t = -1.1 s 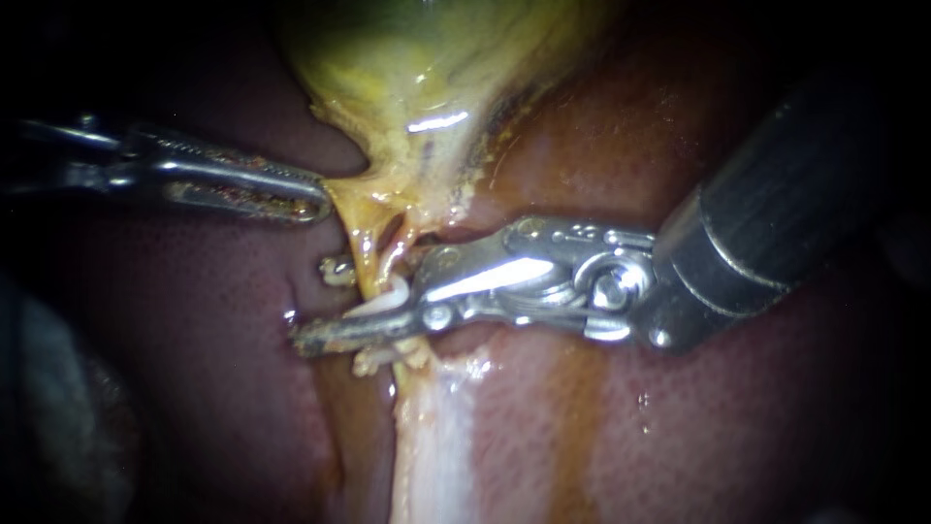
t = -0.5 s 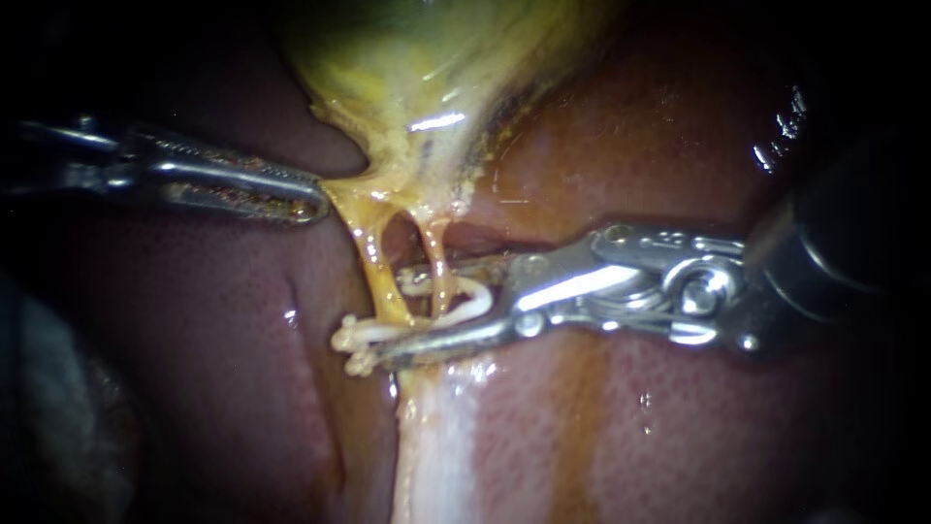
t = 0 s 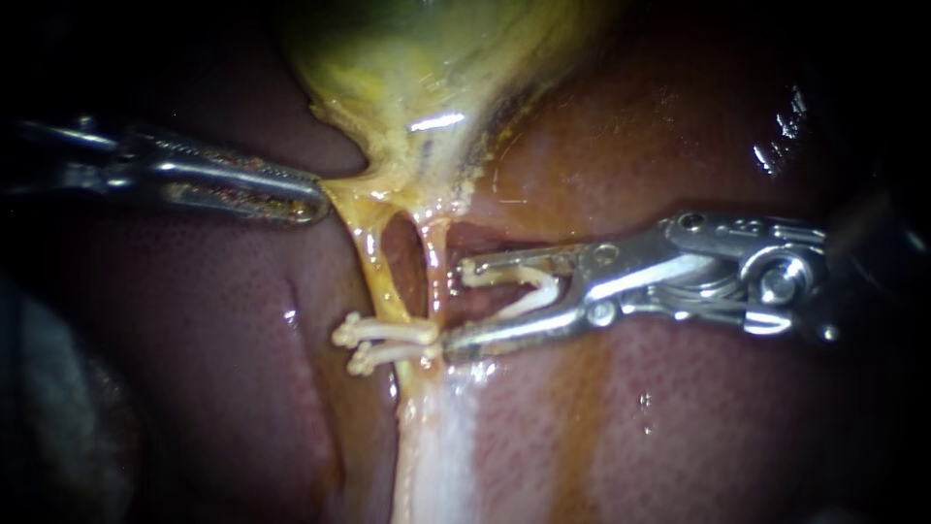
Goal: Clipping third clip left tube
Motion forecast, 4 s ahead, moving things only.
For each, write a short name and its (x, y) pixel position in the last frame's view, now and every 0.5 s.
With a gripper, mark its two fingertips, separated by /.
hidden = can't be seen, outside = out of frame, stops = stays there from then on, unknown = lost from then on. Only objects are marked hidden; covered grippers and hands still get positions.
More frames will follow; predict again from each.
white surgical clip: (503, 300) (473, 303) (446, 298) (414, 286) (379, 271) (345, 256) (337, 242) (337, 235) (344, 233)
yellow tube (cystic duct): (384, 293) (384, 293) (384, 293) (385, 293) (386, 293) (387, 293) (381, 275) stops
right gripper: (458, 269)/(441, 348) (426, 272)/(409, 352) (403, 266)/(383, 341) (373, 256)/(351, 327) (337, 243)/(314, 311) (301, 230)/(278, 295) (290, 219)/(266, 279) (281, 224)/(271, 260) (282, 229)/(279, 252)

